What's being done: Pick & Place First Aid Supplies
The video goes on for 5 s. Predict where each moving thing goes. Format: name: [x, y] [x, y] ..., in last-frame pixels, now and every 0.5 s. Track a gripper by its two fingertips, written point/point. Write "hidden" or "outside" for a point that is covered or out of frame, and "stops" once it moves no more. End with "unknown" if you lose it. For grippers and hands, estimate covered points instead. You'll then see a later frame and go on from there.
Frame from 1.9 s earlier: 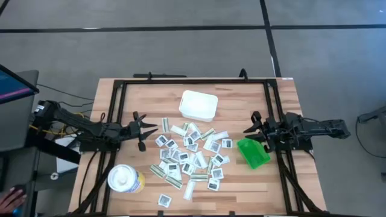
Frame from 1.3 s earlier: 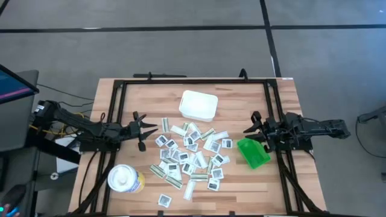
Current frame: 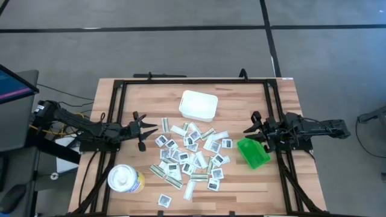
robot's left gripper: [157, 126]/[158, 129] [157, 126]/[158, 129] [157, 126]/[158, 129] [157, 125]/[158, 129] [153, 121]/[154, 125] [171, 125]/[171, 128] [184, 124]/[185, 127] [184, 121]/[185, 124] stops
robot's right gripper: [245, 136]/[243, 132] [245, 136]/[243, 132] [245, 136]/[243, 132] [245, 136]/[243, 132] [245, 136]/[243, 132] [245, 135]/[243, 131] [245, 124]/[244, 120] [224, 139]/[223, 135] [213, 131]/[214, 127] [214, 134]/[216, 128] [215, 137]/[217, 133]

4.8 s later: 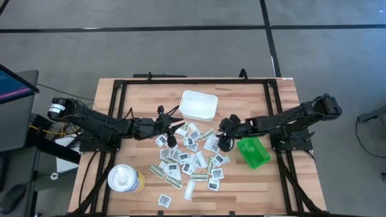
robot's right gripper: [216, 136]/[218, 131] [215, 135]/[217, 130] [213, 136]/[215, 131] [213, 136]/[215, 132] [212, 137]/[214, 133] [205, 133]/[206, 129] [211, 141]/[211, 136] [193, 149]/[192, 143] [183, 150]/[183, 145] [185, 140]/[185, 136] [199, 133]/[199, 129]

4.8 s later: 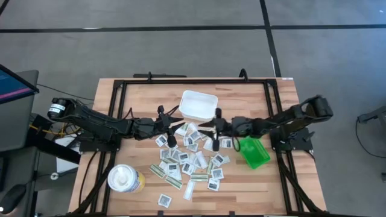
robot's left gripper: [184, 119]/[185, 123] [184, 119]/[185, 122] [183, 118]/[184, 122] [178, 126]/[179, 129] [180, 126]/[181, 129] stops
robot's right gripper: [198, 131]/[198, 127] [197, 132]/[197, 128] [178, 132]/[179, 127] [180, 126]/[180, 122] [203, 139]/[204, 136] [202, 142]/[203, 139] [202, 142]/[203, 139] [203, 138]/[204, 136] [205, 140]/[205, 140] [234, 150]/[234, 150] [243, 144]/[243, 144]

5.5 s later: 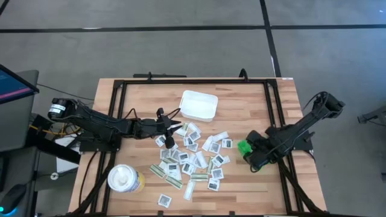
white bandage packet: [208, 143] [208, 143] [208, 143] [208, 143] [208, 143] [208, 142] [209, 141] [209, 140] [209, 140] [213, 140] [217, 140]
white bandage packet: [220, 136] [220, 136] [220, 136] [220, 136] hidden hidden hidden hidden hidden hidden [212, 137]
robot's right gripper: [254, 145]/[254, 145] [249, 144]/[251, 142] [226, 145]/[227, 142] [217, 141]/[218, 134] [212, 138]/[215, 131] [213, 139]/[215, 135] [214, 138]/[214, 138] [216, 145]/[217, 141] [217, 146]/[219, 139] [220, 142]/[221, 141] [227, 137]/[227, 137]

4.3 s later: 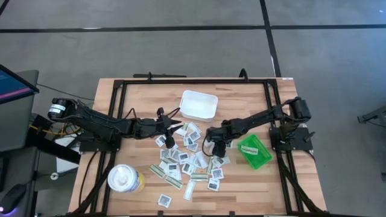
white bandage packet: [210, 140] [217, 140] hidden hidden hidden [253, 156] stops
white bandage packet: hidden [212, 137] [212, 137] [212, 137] [212, 137] [212, 137] [212, 137] [212, 137] [211, 137] [212, 136] [225, 142]
robot's right gripper: [219, 145]/[220, 140] [220, 137]/[220, 137] [251, 143]/[251, 143] [254, 146]/[255, 144] [225, 141]/[226, 137] [219, 135]/[220, 132] [214, 134]/[216, 131] [211, 133]/[213, 131] [213, 134]/[214, 131] [214, 133]/[214, 132] [230, 136]/[230, 136]

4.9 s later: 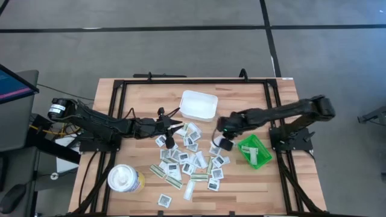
white bandage packet: [220, 139] [245, 151] [252, 149] stops
robot's left gripper: [183, 122]/[184, 126] [183, 122]/[184, 126] [183, 122]/[184, 126] [183, 124]/[184, 127] [188, 136]/[188, 139] [186, 131]/[187, 135] [185, 129]/[186, 133] [190, 130]/[190, 130] [193, 143]/[193, 143] [200, 144]/[200, 145] [198, 145]/[198, 145]
robot's right gripper: [223, 134]/[223, 134] [253, 144]/[253, 144] [262, 144]/[263, 142] [234, 145]/[236, 142] [221, 144]/[222, 141] [221, 143]/[222, 140] [221, 143]/[222, 140] [220, 138]/[220, 135] [202, 144]/[202, 140] [200, 145]/[199, 142] [203, 147]/[202, 144]

